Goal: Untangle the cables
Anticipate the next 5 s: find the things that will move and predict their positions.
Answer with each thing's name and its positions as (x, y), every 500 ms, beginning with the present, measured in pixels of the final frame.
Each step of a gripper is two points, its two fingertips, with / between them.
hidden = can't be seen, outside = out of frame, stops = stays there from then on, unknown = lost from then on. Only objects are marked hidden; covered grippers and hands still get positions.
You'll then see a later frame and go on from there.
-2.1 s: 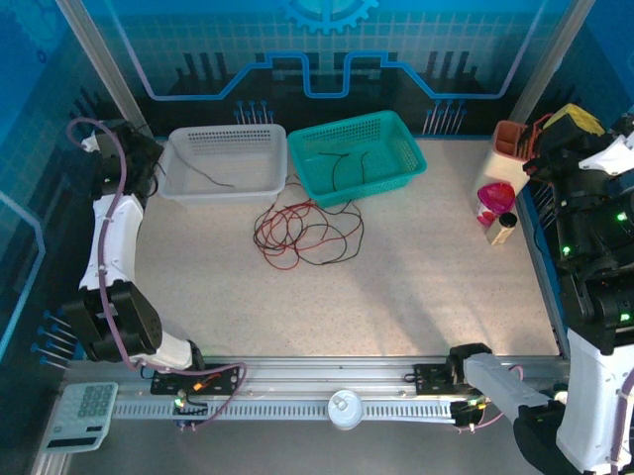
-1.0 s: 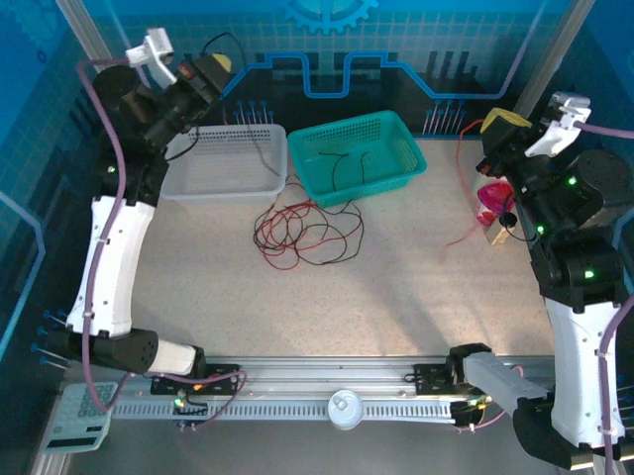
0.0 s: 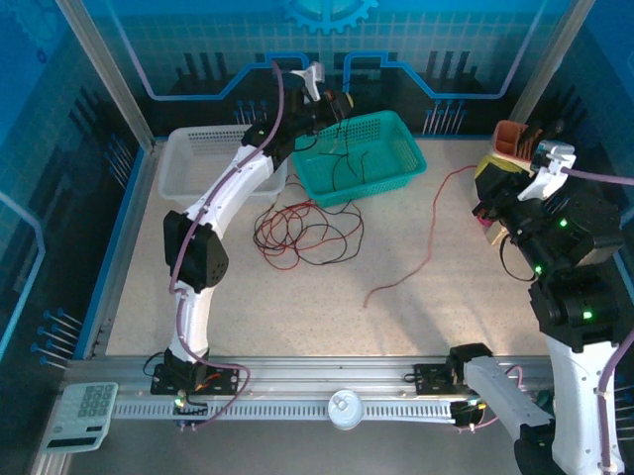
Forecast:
black cable: (342, 139) (333, 134) (332, 153) (343, 162) (349, 165) stops
red cable: (428, 236) (430, 234) (429, 237) (428, 238) (428, 238) (423, 228) (408, 198) (369, 191) (330, 178) (312, 163) (303, 161)
robot's left gripper: (349, 101)/(350, 101) (342, 93)/(343, 93) (345, 129)/(346, 129) (360, 151)/(360, 151) (350, 157)/(364, 155) (351, 140)/(370, 139) (346, 166)/(365, 179) (358, 183)/(380, 200) (345, 192)/(346, 192) (306, 148)/(307, 148) (312, 145)/(313, 145)
robot's right gripper: (485, 157)/(486, 157) (481, 166)/(482, 166) (480, 167)/(482, 167) (478, 172)/(479, 172) (477, 171)/(478, 171) (470, 159)/(471, 159) (465, 120)/(466, 120) (408, 110)/(409, 110) (407, 108)/(408, 108) (377, 156)/(378, 156) (348, 165)/(349, 165)

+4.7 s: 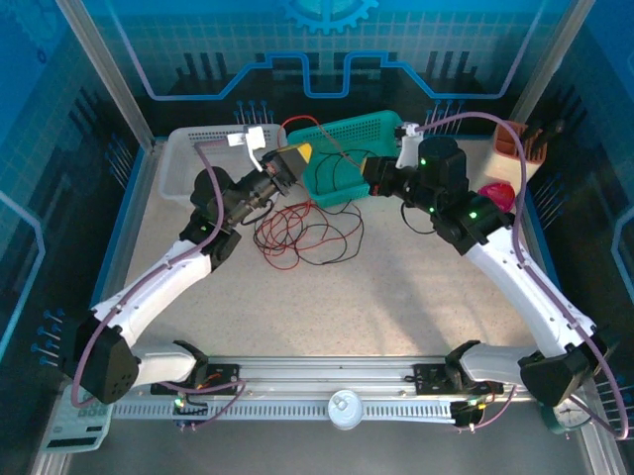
red cable: (305, 158) (302, 163) (300, 167) (299, 168) (299, 167) (276, 156) (246, 132) (238, 131) (241, 149) (240, 164) (243, 164)
robot's left gripper: (308, 145)/(308, 145) (315, 147)/(317, 146) (315, 155)/(318, 154) (318, 151)/(321, 150) (325, 151)/(325, 150) (292, 128)/(292, 128) (232, 82)/(233, 82) (237, 87)/(237, 86) (231, 119)/(231, 119) (223, 157)/(228, 149) (210, 150)/(224, 134)
robot's right gripper: (364, 162)/(365, 162) (340, 170)/(341, 170) (338, 168)/(339, 168) (334, 173)/(335, 173) (326, 190)/(327, 190) (349, 176)/(371, 176) (352, 191)/(374, 190) (350, 204)/(373, 201) stops

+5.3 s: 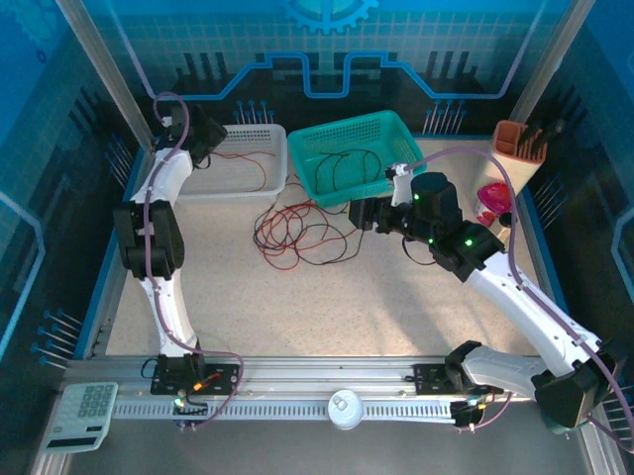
robot's left gripper: (202, 148)/(217, 132) (228, 151)/(248, 137) (252, 231)/(275, 223) (254, 231)/(278, 223) (258, 230)/(281, 222) (258, 230)/(282, 223) (316, 232)/(341, 238) (359, 254)/(373, 263) (355, 254)/(366, 261) (352, 255)/(357, 258) (351, 252)/(351, 252)
robot's right gripper: (350, 205)/(373, 202) (343, 219)/(365, 218) (359, 244)/(376, 249) (351, 250)/(365, 259) (347, 251)/(356, 258) (345, 250)/(352, 255) (373, 224)/(387, 233) (421, 235)/(436, 247) (422, 237)/(437, 250) (421, 235)/(435, 248) (404, 233)/(419, 244)

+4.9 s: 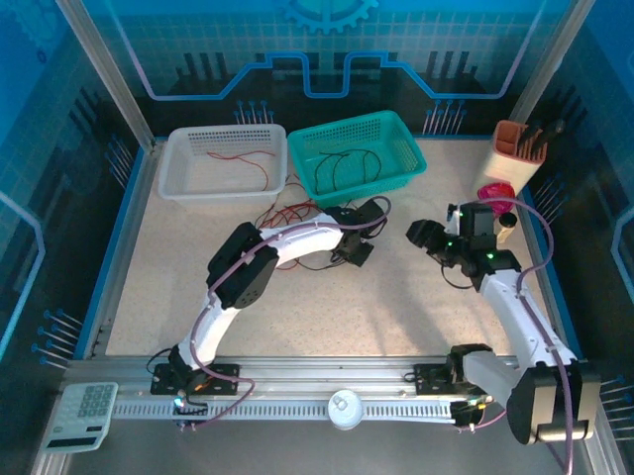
black cable: (329, 240) (334, 237) (344, 236) (350, 234) (356, 219) (355, 181) (368, 135) (375, 107) (368, 110) (356, 139) (351, 164)
robot's left gripper: (352, 255)/(352, 255) (349, 232)/(349, 232) (356, 233)/(356, 233) (359, 231)/(359, 231) (347, 229)/(354, 236) (343, 223)/(349, 229) (318, 217)/(339, 231) (308, 212)/(335, 228) stops
robot's right gripper: (410, 232)/(425, 243) (401, 222)/(415, 234) (380, 193)/(391, 207) (357, 181)/(363, 192) (360, 159)/(360, 160) (366, 97)/(367, 97) (385, 46)/(386, 46) (402, 6)/(402, 6) (395, 0)/(395, 1) (355, 101)/(356, 101) (337, 145)/(337, 145)

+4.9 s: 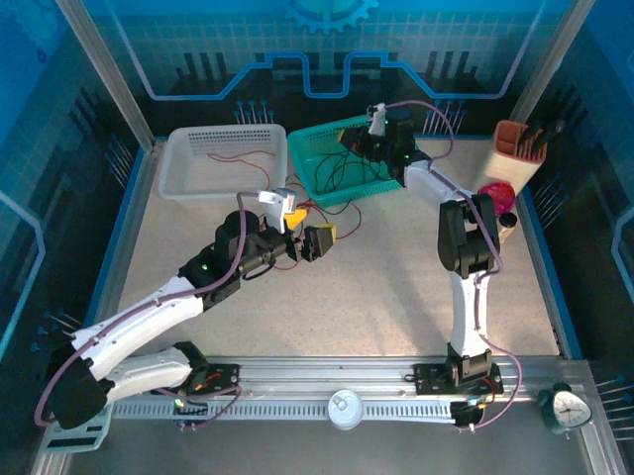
black cable: (349, 165) (349, 165) (349, 165) (353, 166) (367, 167) (379, 167) (379, 167) (379, 167) (379, 164) stops
black cable: (351, 163) (352, 165) (354, 167) (357, 169) (370, 169) (381, 169) (381, 169) (381, 169) (381, 166) stops
green plastic basket: (357, 157) (357, 157) (357, 157) (361, 158) (377, 159) (391, 160) stops
robot's left gripper: (306, 213)/(334, 226) (303, 211)/(331, 225) (302, 210)/(329, 224) (302, 210)/(329, 224) (301, 209)/(328, 222) (300, 208)/(328, 221) (285, 219)/(317, 226) (277, 222)/(310, 226) stops
robot's right gripper: (338, 138)/(339, 139) (344, 144)/(344, 144) (366, 153)/(375, 156) (384, 159)/(400, 163) (419, 166)/(436, 172) (411, 154)/(425, 160) (362, 146)/(376, 151) (364, 214)/(377, 221) (353, 196)/(366, 202) (358, 203)/(370, 209) (352, 211)/(363, 215)

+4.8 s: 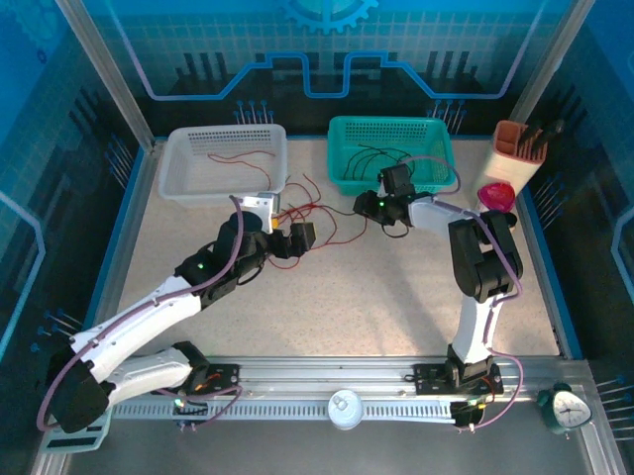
robot's left gripper: (277, 222)/(310, 225) (265, 231)/(296, 228) (275, 223)/(298, 223) (331, 232)/(352, 242) (361, 228)/(375, 237) (358, 234)/(368, 241) (358, 238)/(362, 241) (354, 232)/(364, 239) (352, 224)/(361, 230) (354, 228)/(362, 233) (355, 233)/(360, 236)
robot's right gripper: (357, 208)/(368, 213) (342, 212)/(353, 216) (346, 207)/(359, 211) (385, 210)/(397, 217) (417, 206)/(429, 215) (416, 205)/(427, 214) (416, 204)/(427, 213) stops

